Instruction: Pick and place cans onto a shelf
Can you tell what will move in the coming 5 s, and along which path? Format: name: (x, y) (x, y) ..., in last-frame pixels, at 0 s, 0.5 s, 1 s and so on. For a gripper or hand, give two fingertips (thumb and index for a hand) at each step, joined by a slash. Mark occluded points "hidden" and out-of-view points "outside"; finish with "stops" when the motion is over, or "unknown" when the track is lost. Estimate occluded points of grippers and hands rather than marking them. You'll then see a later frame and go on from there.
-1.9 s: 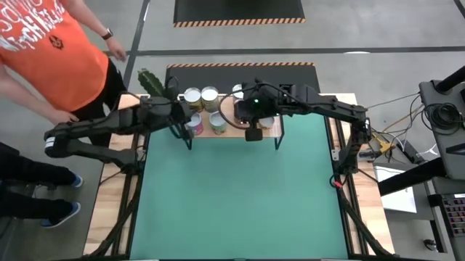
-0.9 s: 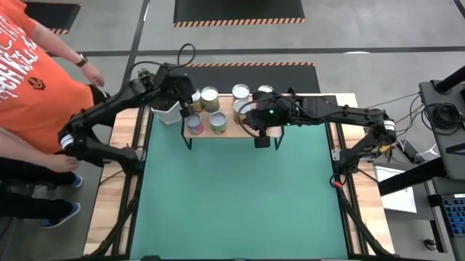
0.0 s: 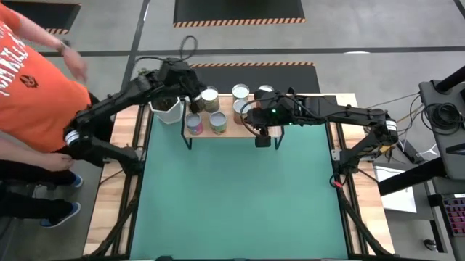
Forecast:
hand on the left: (72, 157)/(73, 163) (53, 153)/(55, 159) (45, 152)/(48, 158) (46, 156)/(49, 163) (45, 159)/(48, 166) stops
hand on the right: (76, 77)/(84, 82) outside outside outside outside (15, 12)/(24, 15) outside outside outside outside (4, 9)/(9, 10)
robot's left gripper: (207, 88)/(207, 88) (203, 105)/(203, 105) (196, 108)/(196, 108) (195, 113)/(195, 113) stops
robot's right gripper: (243, 121)/(243, 121) (228, 112)/(228, 112) (213, 96)/(213, 96) (211, 99)/(211, 99) (209, 98)/(209, 98) (209, 98)/(209, 98) (211, 95)/(211, 95) (211, 95)/(211, 95) (210, 97)/(210, 97) (212, 111)/(212, 111) (214, 127)/(214, 127)

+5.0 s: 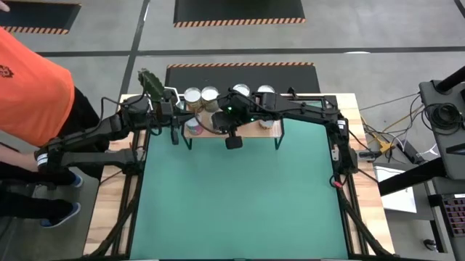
hand on the left: (46, 162)/(49, 169) (46, 163)/(49, 170) (46, 163)/(49, 170) (46, 163)/(49, 169) (46, 162)/(49, 169) (46, 161)/(49, 167) (47, 155)/(50, 162) (49, 150)/(52, 157) (57, 140)/(59, 148) (70, 128)/(69, 137) (113, 83)/(110, 91)
robot's left gripper: (196, 113)/(196, 113) (196, 113)/(196, 113) (196, 114)/(196, 114) (196, 114)/(196, 114) (196, 114)/(196, 114) (197, 116)/(197, 116) (198, 115)/(198, 115) (204, 110)/(204, 110) (205, 95)/(205, 95) (209, 102)/(209, 102) (211, 103)/(211, 105)
robot's right gripper: (214, 127)/(214, 127) (214, 129)/(214, 129) (220, 130)/(220, 130) (221, 134)/(221, 134) (224, 136)/(224, 136) (235, 137)/(235, 137) (247, 136)/(247, 136) (253, 135)/(253, 135) stops

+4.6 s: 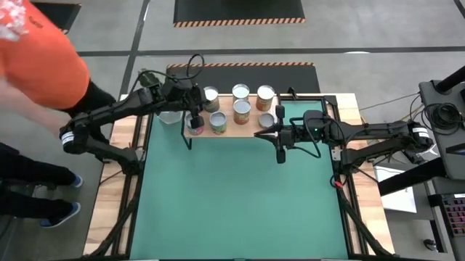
hand on the left: (73, 125)/(71, 135) (123, 72)/(119, 80) (127, 39)/(124, 47) (54, 14)/(49, 22) (54, 16)/(50, 23) outside outside outside outside outside outside
robot's left gripper: (210, 102)/(210, 102) (211, 102)/(211, 105) (210, 99)/(211, 107) (212, 98)/(214, 106) (210, 96)/(211, 103) (214, 112)/(214, 119) (226, 106)/(227, 114) (239, 105)/(240, 116) (244, 106)/(245, 116) (227, 92)/(229, 100) (201, 92)/(203, 98)
robot's right gripper: (254, 135)/(254, 135) (254, 135)/(254, 135) (254, 135)/(254, 135) (254, 135)/(254, 135) (254, 135)/(254, 135) (254, 134)/(254, 134) (255, 124)/(255, 124) (261, 122)/(261, 122) stops

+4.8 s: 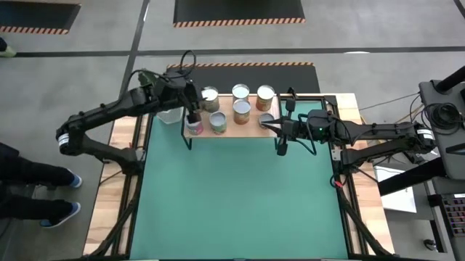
robot's left gripper: (205, 90)/(207, 97) (198, 94)/(200, 99) (189, 87)/(191, 93) (189, 88)/(191, 93) (190, 89)/(193, 94) (197, 94)/(199, 100) (202, 97)/(203, 102) (207, 105)/(208, 110) (206, 118)/(207, 123) (181, 93)/(183, 97) (180, 90)/(180, 90)

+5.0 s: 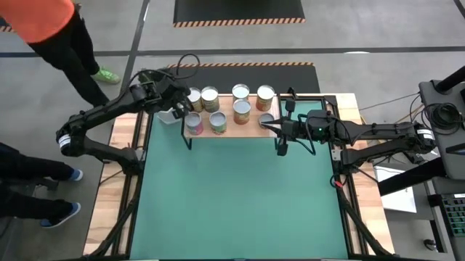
hand on the left: outside (61, 75)/(59, 83) (58, 85)/(57, 92) (55, 90)/(55, 96) (55, 90)/(55, 96) (54, 91)/(55, 96) (46, 90)/(48, 96) (43, 91)/(46, 96) (38, 88)/(41, 95) (15, 62)/(17, 67) outside
robot's left gripper: (180, 90)/(180, 90) (185, 93)/(185, 93) (185, 93)/(185, 93) (187, 94)/(187, 94) (196, 107)/(196, 107) (197, 116)/(197, 116) (190, 132)/(190, 132) (183, 137)/(183, 137) (183, 132)/(183, 132) (189, 133)/(189, 133) (189, 133)/(189, 133)
robot's right gripper: (261, 124)/(261, 124) (261, 124)/(261, 124) (261, 124)/(261, 124) (261, 124)/(261, 124) (261, 124)/(261, 124) (259, 128)/(259, 128) (239, 130)/(239, 130) (232, 116)/(232, 116) (225, 110)/(225, 110) (226, 110)/(226, 110) (224, 115)/(224, 115)

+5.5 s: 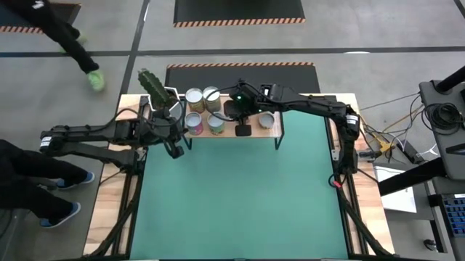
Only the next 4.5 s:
robot's left gripper: (188, 130)/(188, 130) (188, 131)/(188, 131) (186, 124)/(186, 124) (187, 127)/(187, 127) (189, 123)/(189, 123) (188, 122)/(188, 122) (186, 106)/(186, 106) (184, 103)/(184, 103) (185, 96)/(185, 96) (193, 89)/(193, 89)
robot's right gripper: (228, 114)/(228, 114) (225, 118)/(225, 118) (220, 121)/(220, 121) (223, 127)/(223, 127) (217, 127)/(217, 127) (221, 123)/(221, 123) (218, 108)/(218, 108) (225, 93)/(225, 93) (232, 95)/(232, 95) (233, 95)/(233, 95)

